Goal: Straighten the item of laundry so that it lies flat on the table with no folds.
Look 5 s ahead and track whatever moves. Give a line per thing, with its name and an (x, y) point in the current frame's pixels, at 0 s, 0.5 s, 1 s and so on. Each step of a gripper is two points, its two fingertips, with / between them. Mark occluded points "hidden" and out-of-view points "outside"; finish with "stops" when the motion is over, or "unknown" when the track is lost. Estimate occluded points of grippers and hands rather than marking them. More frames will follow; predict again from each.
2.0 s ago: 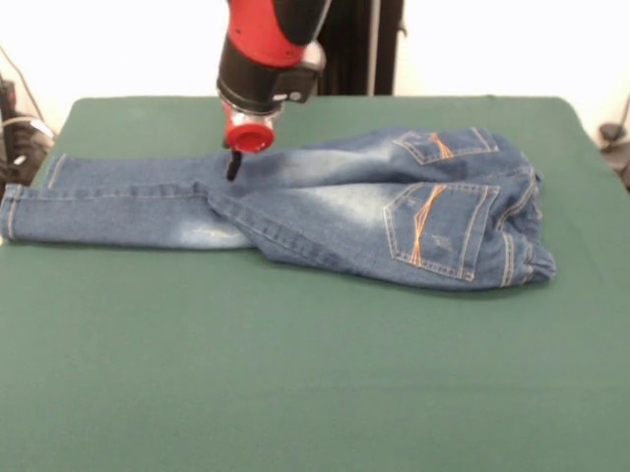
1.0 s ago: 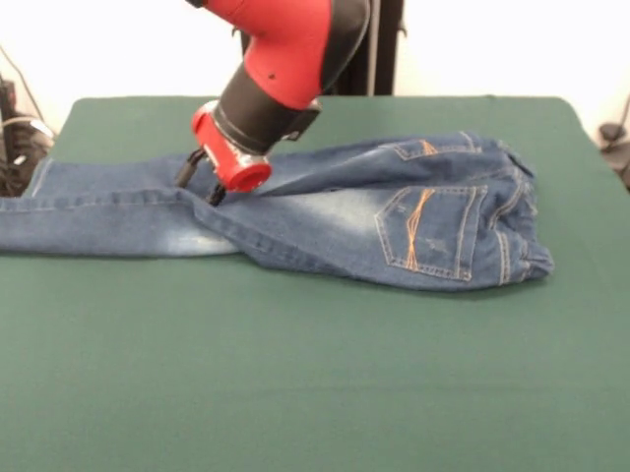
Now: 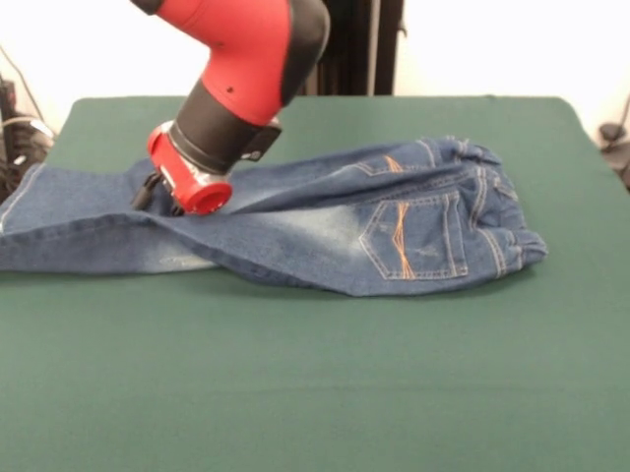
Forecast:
blue denim jeans: (283, 218) (283, 219) (283, 221) (283, 221) (282, 223) (280, 224) (275, 229) (271, 235) (268, 233) stops
red robot gripper with black fingers: (137, 207)/(168, 227) (137, 210)/(166, 233) (151, 224)/(179, 241) (142, 220)/(170, 241) (148, 220)/(189, 242) (136, 224)/(183, 247) (127, 258)/(171, 289) (137, 286)/(177, 318) (130, 271)/(153, 303) (136, 249)/(148, 284) (159, 249)/(175, 283)

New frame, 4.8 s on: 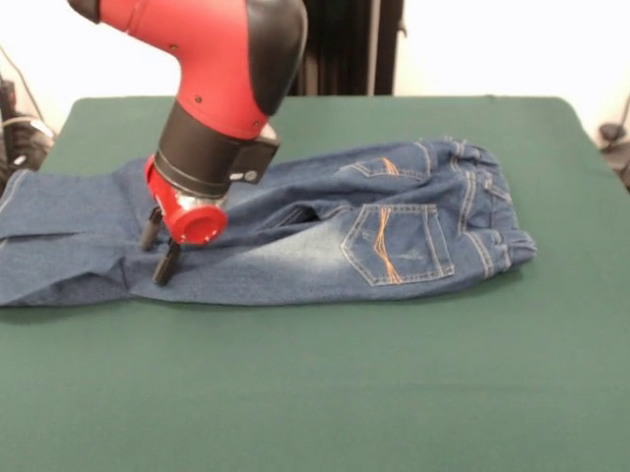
red robot gripper with black fingers: (146, 248)/(159, 283) (180, 250)/(201, 282) (193, 221)/(212, 256) (208, 220)/(229, 253) (226, 215)/(250, 247) (202, 200)/(224, 233) (177, 189)/(194, 223) (168, 192)/(183, 226) (163, 195)/(179, 228) (149, 189)/(161, 222) (130, 188)/(138, 220)

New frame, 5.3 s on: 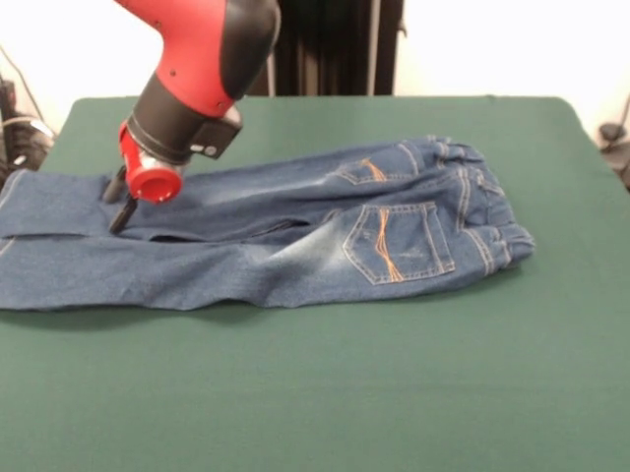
blue denim jeans: (266, 230) (264, 230) (264, 231) (264, 231) (264, 231) (264, 231) (264, 231) (264, 231) (263, 231) (255, 234) (242, 239)
red robot gripper with black fingers: (108, 201)/(114, 232) (102, 204)/(108, 235) (100, 203)/(105, 234) (92, 195)/(94, 227) (70, 191)/(69, 225) (56, 209)/(54, 245) (66, 221)/(66, 258) (70, 226)/(71, 265) (64, 226)/(67, 265) (35, 231)/(41, 270) (1, 240)/(6, 279)

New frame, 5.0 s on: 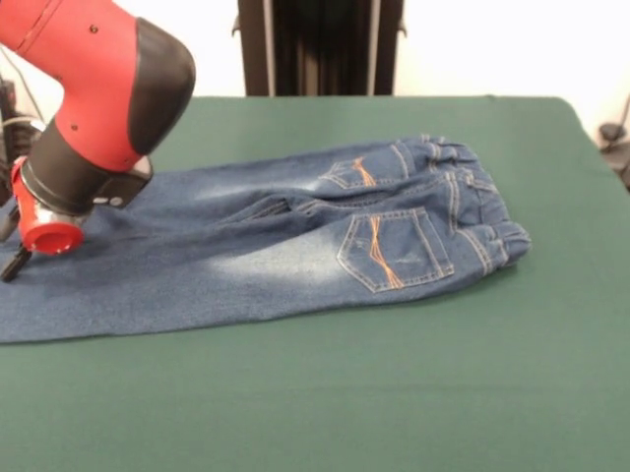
red robot gripper with black fingers: (1, 240)/(6, 279) (3, 236)/(6, 274) (6, 207)/(9, 243) (46, 194)/(48, 229) (137, 203)/(143, 238) (226, 212)/(238, 246) (300, 215)/(319, 249) (338, 209)/(359, 242) (366, 194)/(386, 226) (374, 188)/(391, 220) (390, 181)/(409, 212)

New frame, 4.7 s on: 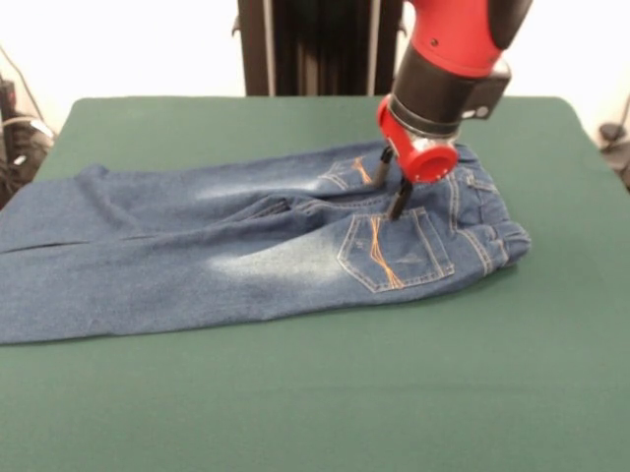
blue denim jeans: (242, 239) (242, 239) (258, 232) (257, 234) (256, 235) (256, 235) (261, 233) (278, 230) (289, 228) (292, 227) (299, 226)
red robot gripper with black fingers: (376, 187)/(392, 219) (400, 177)/(421, 207) (440, 155)/(464, 186) (435, 178)/(455, 208) (431, 197)/(448, 226) (433, 197)/(450, 227) (444, 194)/(460, 225) (469, 182)/(486, 215) (484, 176)/(502, 211) (488, 177)/(507, 212) (497, 178)/(516, 213)

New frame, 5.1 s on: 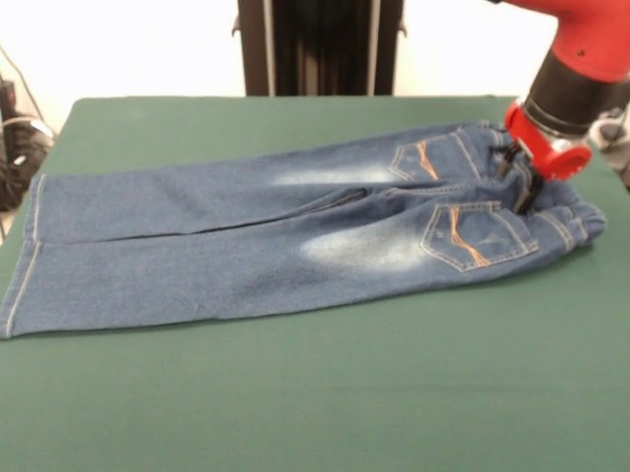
blue denim jeans: (301, 226) (301, 226) (297, 225) (279, 222) (273, 221) (277, 222) (285, 223) (293, 223) (294, 225) stops
red robot gripper with black fingers: (500, 178)/(519, 213) (499, 181)/(518, 216) (462, 165)/(477, 198) (389, 159)/(394, 188) (358, 158)/(360, 189) (380, 162)/(386, 193) (420, 164)/(435, 192) (468, 174)/(493, 202) (480, 188)/(504, 219) (484, 184)/(503, 214) (509, 157)/(520, 186)

